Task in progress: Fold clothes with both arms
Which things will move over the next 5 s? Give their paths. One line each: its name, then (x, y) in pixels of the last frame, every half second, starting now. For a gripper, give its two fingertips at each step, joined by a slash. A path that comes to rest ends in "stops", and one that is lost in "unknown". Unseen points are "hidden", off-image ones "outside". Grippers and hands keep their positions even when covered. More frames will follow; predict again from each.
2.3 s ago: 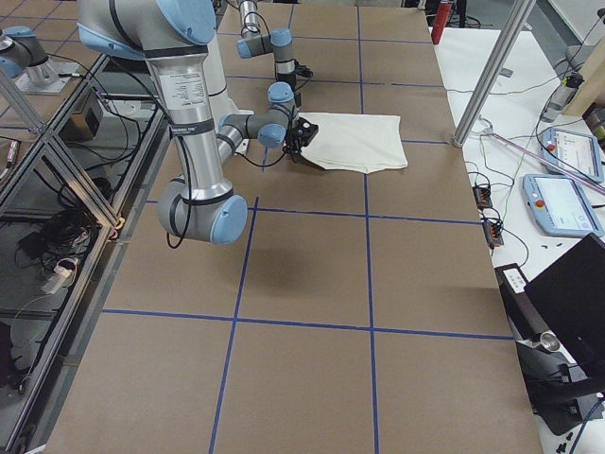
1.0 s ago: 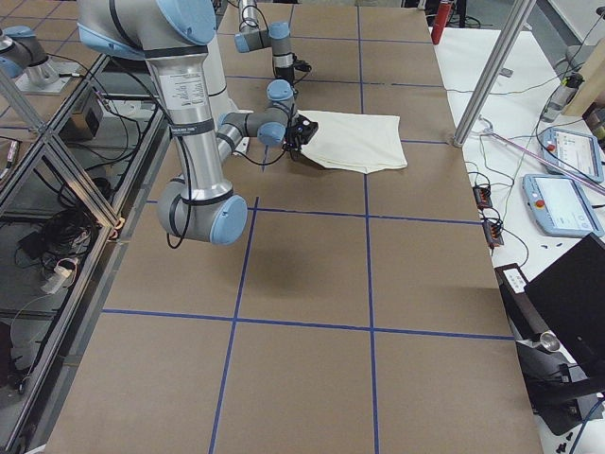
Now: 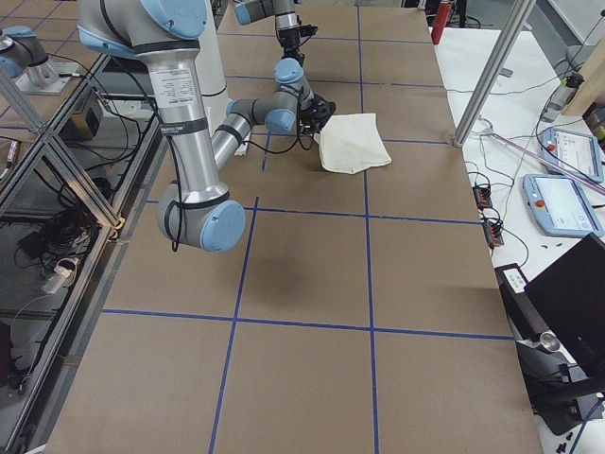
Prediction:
cream cloth: (347, 141) (352, 141) (357, 141) (360, 141) (363, 142) stops
robot's left gripper: (297, 83)/(297, 83) (327, 91)/(328, 91) (355, 97)/(355, 97) (372, 105)/(372, 105) (374, 98)/(379, 99) (353, 100)/(354, 100) (342, 114)/(342, 114) (343, 117)/(343, 117) (343, 120)/(343, 120) (334, 122)/(334, 122) (323, 123)/(323, 123)
robot's right gripper: (319, 132)/(318, 133) (347, 135)/(346, 136) (369, 138)/(368, 139) (383, 147)/(382, 147) (386, 150)/(385, 151) stops

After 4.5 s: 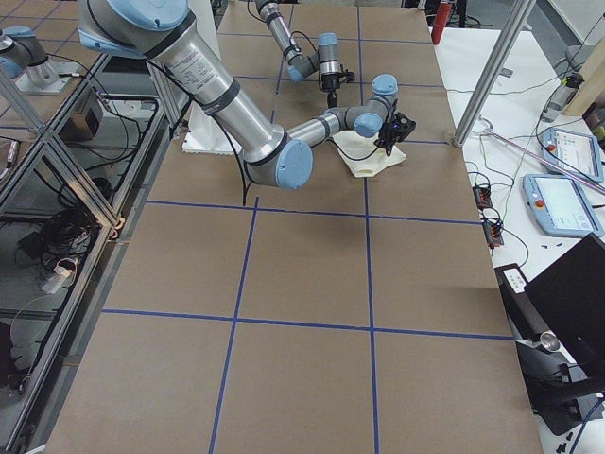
robot's left gripper: (334, 122)/(334, 122) (323, 123)/(323, 123) (327, 116)/(327, 116) (339, 109)/(340, 108) (347, 103)/(348, 103) (349, 102)/(351, 101) (351, 101)/(352, 101) (353, 102)/(354, 101) (356, 112)/(358, 112) (347, 127)/(347, 127) (345, 128)/(345, 128)
robot's right gripper: (389, 149)/(388, 150) (389, 151)/(388, 151) (389, 153)/(388, 154) (398, 155)/(393, 159) (393, 132)/(378, 147) (364, 141)/(360, 146) (380, 146)/(380, 146) (404, 150)/(404, 150) (415, 150)/(415, 150) (419, 153)/(419, 153) (420, 157)/(420, 157)

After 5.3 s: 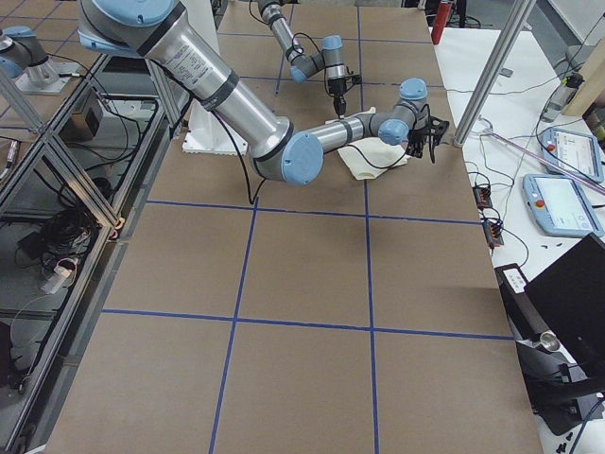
robot's left gripper: (341, 124)/(341, 124) (338, 114)/(338, 114) (349, 86)/(349, 86) (362, 56)/(362, 56) (368, 23)/(368, 23) outside outside/(343, 0) outside stops
robot's right gripper: (420, 157)/(420, 157) (422, 156)/(422, 156) (418, 172)/(418, 172) (407, 210)/(407, 210) (387, 261)/(387, 261) (359, 270)/(359, 271) (330, 255)/(332, 277) (327, 250)/(328, 280) (324, 261)/(324, 291) (326, 269)/(323, 300) (325, 272)/(324, 304)

